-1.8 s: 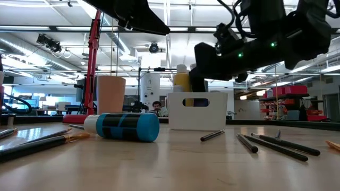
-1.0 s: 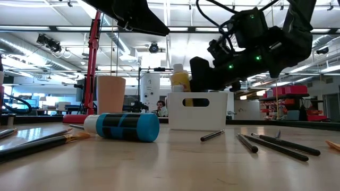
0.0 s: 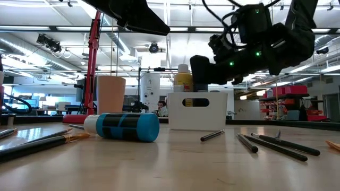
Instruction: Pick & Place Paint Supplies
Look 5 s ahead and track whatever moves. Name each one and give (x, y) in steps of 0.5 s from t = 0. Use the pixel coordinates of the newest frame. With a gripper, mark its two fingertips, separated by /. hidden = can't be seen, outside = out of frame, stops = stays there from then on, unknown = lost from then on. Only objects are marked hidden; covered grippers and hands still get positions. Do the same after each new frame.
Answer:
green paint bottle with black tape: hidden hidden hidden hidden hidden hidden hidden hidden hidden (256, 62) (210, 78)
robot's left gripper: (168, 33)/(169, 31) (168, 33)/(169, 29) (168, 33)/(170, 27) (168, 33)/(170, 28) (169, 32)/(170, 28) (170, 30)/(172, 24) (172, 25)/(175, 18) (173, 24)/(175, 18) (174, 21)/(176, 16) stops
robot's right gripper: (191, 79)/(197, 79) (193, 43)/(198, 44) (239, 15)/(231, 24) outside outside outside outside outside outside (234, 25)/(228, 29) (203, 73)/(204, 73)

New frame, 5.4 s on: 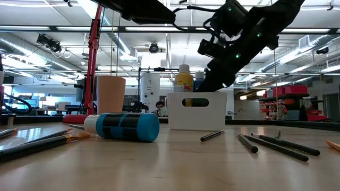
light blue paint bottle with black tape: (123, 127) (123, 127) (123, 127) (123, 127) (123, 127) (123, 127) (123, 127) (124, 126) (129, 121) (149, 98) (161, 79)
robot's left gripper: (175, 20)/(175, 17) (174, 20)/(175, 17) (174, 21)/(174, 17) (174, 22)/(174, 18) (162, 44)/(159, 40) (116, 88)/(105, 82) (110, 99)/(92, 95) (111, 126)/(92, 126) (109, 124)/(97, 124) (135, 82)/(123, 84) (150, 69)/(139, 70)
robot's right gripper: (195, 97)/(196, 96) (190, 97)/(192, 95) (191, 97)/(192, 95) (192, 94)/(194, 90) (190, 62)/(192, 63) (190, 43)/(189, 50) (185, 30)/(185, 39) (185, 31)/(185, 40) (186, 26)/(185, 37) (186, 42)/(180, 52) (175, 73)/(175, 73)

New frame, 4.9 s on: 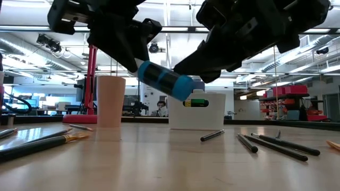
light blue paint bottle with black tape: (161, 78) (164, 82) (171, 76) (178, 73) (178, 73) (180, 72) (183, 70) (184, 71) (206, 43) (217, 44) (212, 86)
robot's left gripper: (149, 69)/(138, 70) (153, 68)/(142, 70) (159, 64)/(149, 66) (179, 44)/(171, 47) (178, 46)/(170, 48) (180, 43)/(172, 46) (183, 42)/(176, 45) (186, 43)/(178, 45) (183, 9)/(182, 10) outside outside
robot's right gripper: (177, 70)/(176, 72) (173, 75)/(173, 75) (179, 60)/(179, 60) (180, 77)/(180, 77) (184, 36)/(183, 38) (189, 54)/(184, 61) (177, 55)/(174, 62) (177, 58)/(175, 62) (195, 36)/(192, 42) (216, 45)/(219, 48) (206, 79)/(210, 80)

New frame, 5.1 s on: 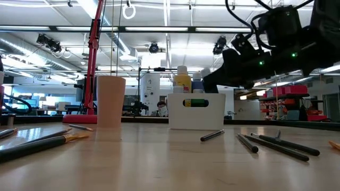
light blue paint bottle with black tape: (211, 94) (209, 100) (211, 108) stops
pink paint bottle with black tape: (1, 98) (1, 98) (1, 98) (1, 98) (1, 98) (1, 98) (1, 98) (1, 98) (1, 98) (1, 98) (48, 80)
robot's left gripper: outside outside outside outside (145, 22)/(148, 20) (99, 50)/(100, 43) (10, 60)/(3, 48) (6, 66)/(6, 64) (5, 67)/(9, 66) outside outside
robot's right gripper: (204, 80)/(208, 82) (202, 86)/(206, 88) (202, 88)/(208, 90) (201, 80)/(206, 82) (200, 62)/(203, 65) (199, 48)/(202, 51) (200, 31)/(201, 36) (201, 26)/(202, 32) stops

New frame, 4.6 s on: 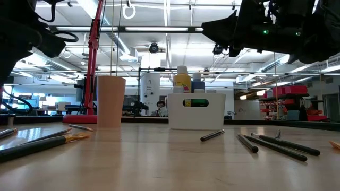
pink paint bottle with black tape: (1, 98) (60, 75) (120, 53) (172, 47) (187, 81) (186, 87) (183, 87) (183, 91) (184, 97) (185, 104) (189, 107)
robot's left gripper: outside outside/(1, 86) (124, 35)/(128, 24) (172, 39)/(174, 36) (187, 71)/(186, 70) (185, 75)/(183, 75) (184, 77)/(180, 76) (187, 76)/(184, 75) (185, 89)/(181, 89) (192, 85)/(189, 87) (195, 65)/(193, 64)
robot's right gripper: (201, 26)/(202, 32) (201, 26)/(202, 32) (195, 23)/(195, 30) (206, 38)/(206, 45) (229, 72)/(229, 76) (210, 79)/(211, 82) (194, 93)/(194, 93) (192, 98)/(192, 98) (192, 99)/(192, 99) (195, 104)/(195, 104) (201, 96)/(201, 96)

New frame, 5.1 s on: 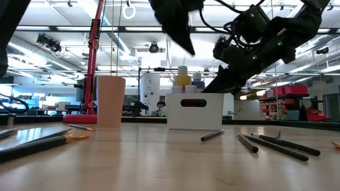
robot's left gripper: (194, 52)/(193, 50) (175, 14)/(173, 9) (158, 26)/(156, 19) (161, 22)/(159, 14) (162, 16)/(159, 6) (162, 16)/(159, 6) (162, 16)/(159, 6) (163, 13)/(161, 3) stops
robot's right gripper: (202, 96)/(202, 96) (204, 46)/(204, 46) outside outside outside outside outside stops

